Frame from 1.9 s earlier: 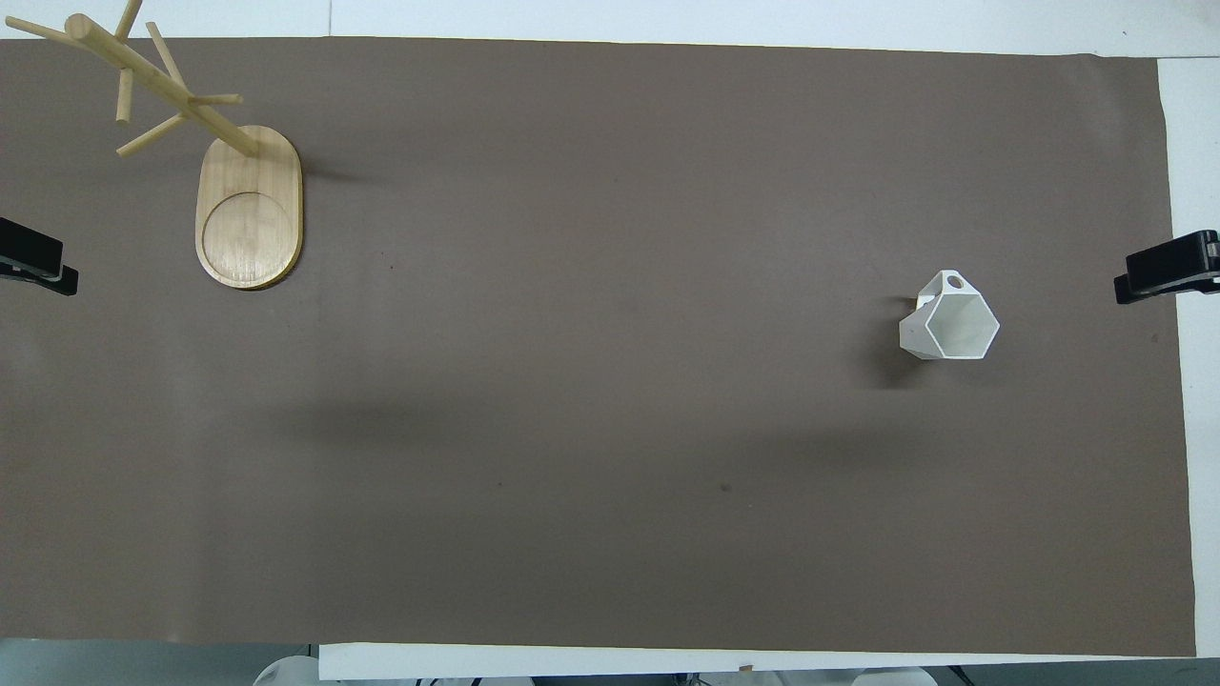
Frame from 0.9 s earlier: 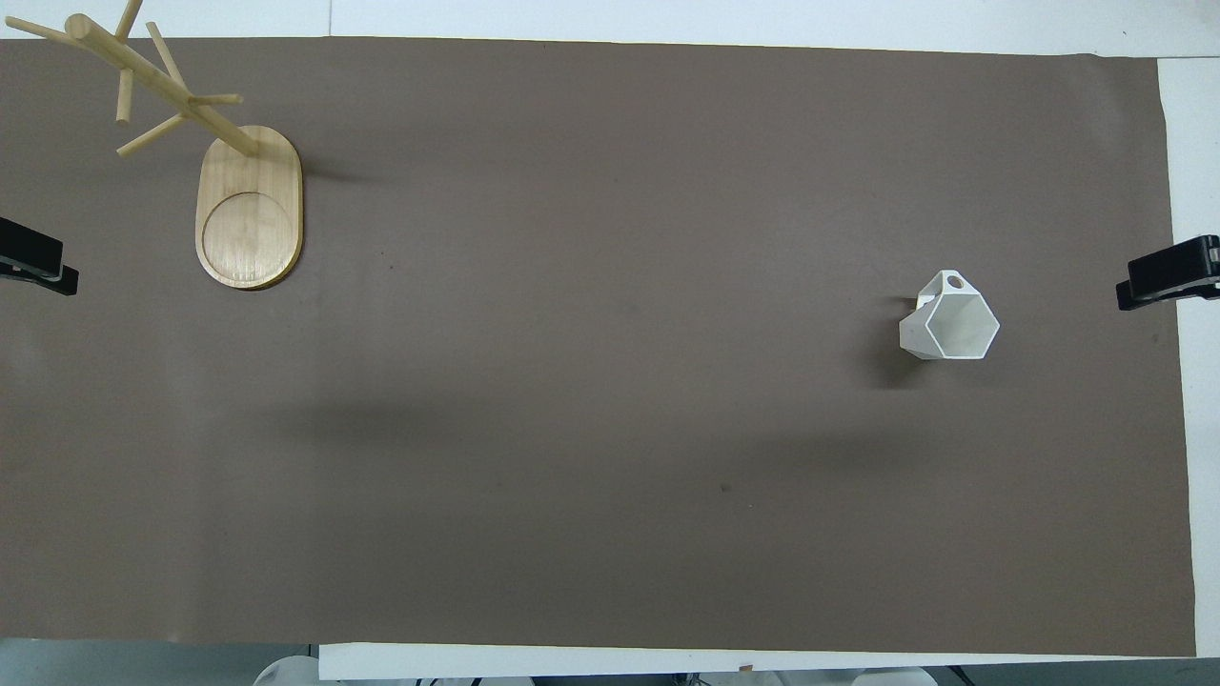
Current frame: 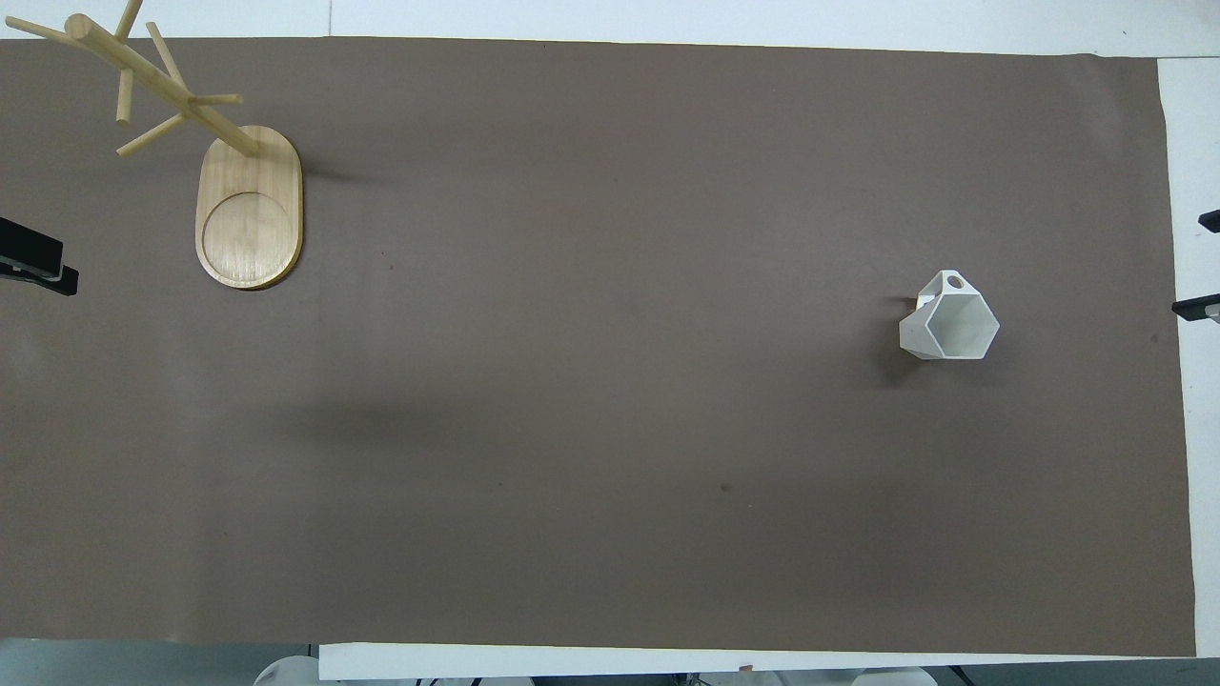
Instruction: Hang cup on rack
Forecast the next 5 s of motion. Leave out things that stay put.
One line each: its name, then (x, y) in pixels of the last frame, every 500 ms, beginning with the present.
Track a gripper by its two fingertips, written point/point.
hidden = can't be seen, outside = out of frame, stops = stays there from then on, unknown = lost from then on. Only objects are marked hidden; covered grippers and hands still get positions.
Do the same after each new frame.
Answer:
white hexagonal cup: (949, 318) (949, 318) (949, 318) (949, 318) (949, 319) (943, 324) (940, 325) (937, 325) (936, 324) (932, 329) (912, 321)
robot's right gripper: (1204, 227)/(1181, 308) (1105, 254)/(1119, 328) (1035, 272)/(1054, 344) (991, 290)/(1006, 360) (969, 302)/(981, 370) (939, 312)/(950, 379) (938, 300)/(944, 368) (919, 297)/(926, 365) (914, 307)/(921, 374) (904, 309)/(912, 373) (879, 307)/(888, 363)

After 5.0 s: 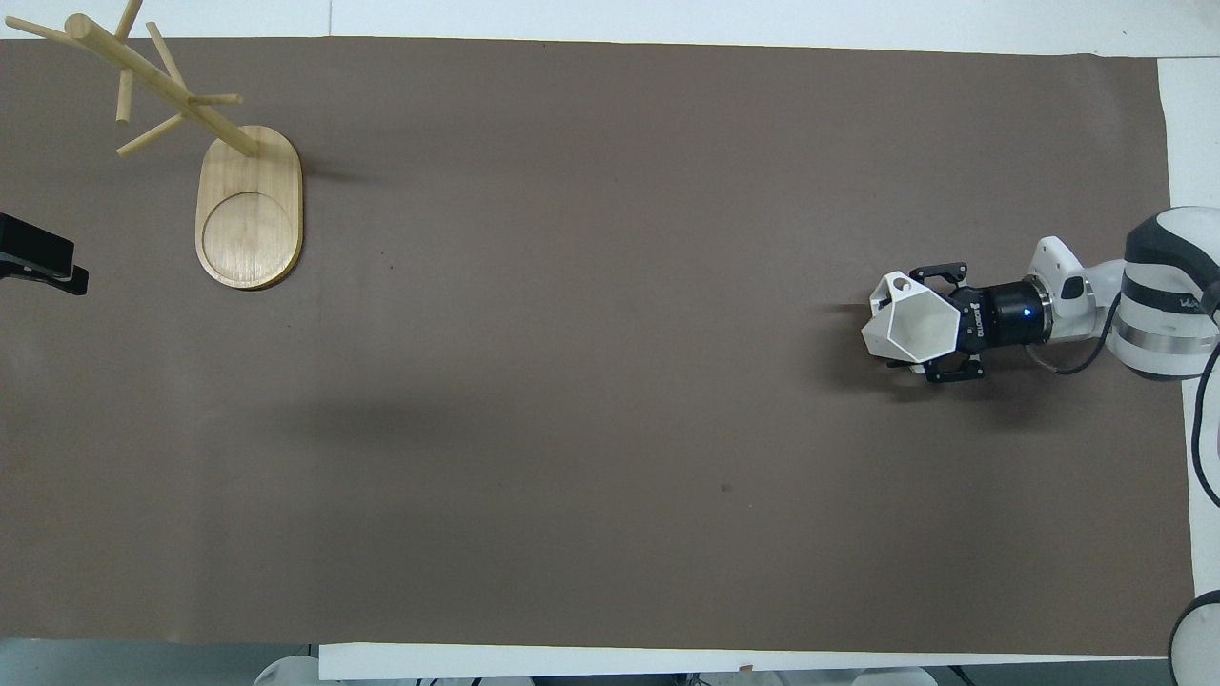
white hexagonal cup: (911, 320) (754, 248) (598, 242) (529, 251) (502, 261) (501, 257) (500, 259) (495, 249) (467, 201) (372, 173) (299, 125)
robot's left gripper: (72, 282)/outside (111, 257)/(6, 271) (338, 250)/(246, 285) (447, 263)/(368, 308) (469, 250)/(396, 303) (477, 267)/(416, 309) (463, 287)/(461, 289) (465, 284)/(462, 286) (441, 235)/(439, 237) (350, 222)/(349, 224) (281, 169)/(280, 171)
robot's right gripper: (875, 304)/(885, 360) (718, 234)/(723, 294) (580, 231)/(575, 290) (516, 237)/(510, 300) (493, 245)/(482, 307) (492, 241)/(480, 304) (486, 243)/(475, 306) (490, 239)/(478, 304) (540, 195)/(527, 273) (693, 180)/(696, 261) (870, 214)/(885, 294)

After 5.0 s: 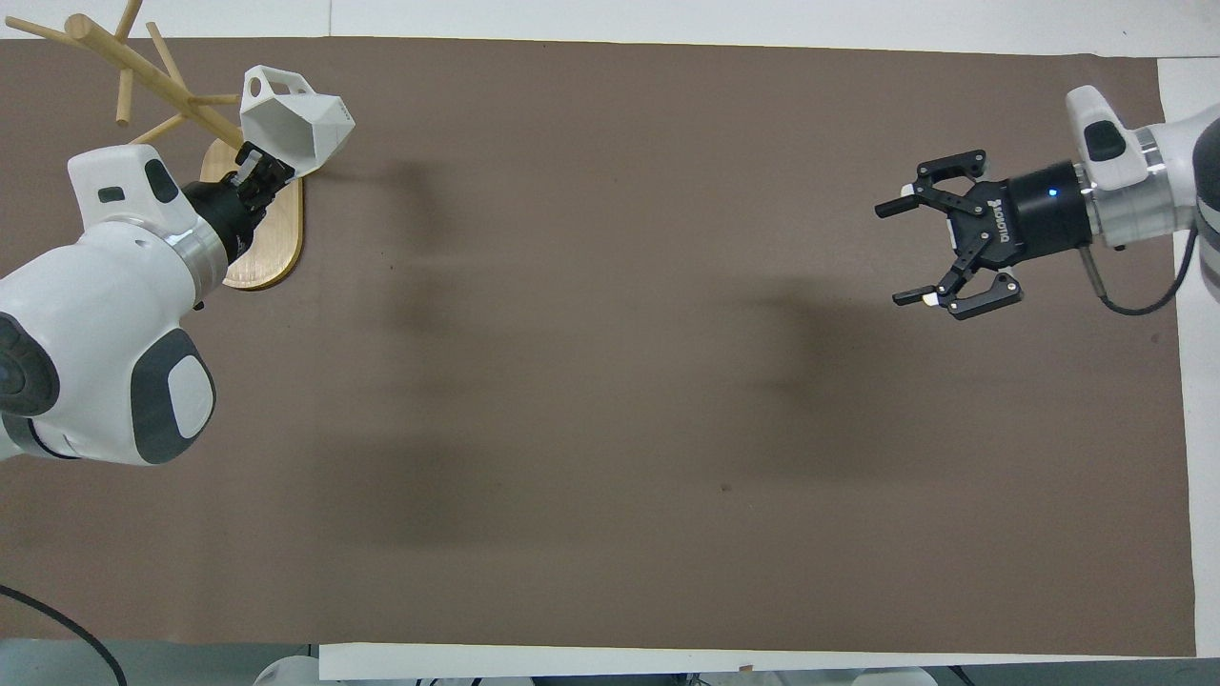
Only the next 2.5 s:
white hexagonal cup: (295, 122) (276, 111) (271, 114) (257, 125) (243, 127) (242, 118)
robot's left gripper: (281, 168)/(279, 170) (261, 156)/(260, 159) (261, 158)/(260, 160) (243, 168)/(242, 171) (226, 177)/(225, 179) (227, 167)/(200, 213)
robot's right gripper: (878, 217)/(893, 297) (1028, 251)/(1020, 327) (1164, 263)/(1115, 326) (1208, 289)/(1114, 312) outside/(1147, 341) outside/(1131, 341)

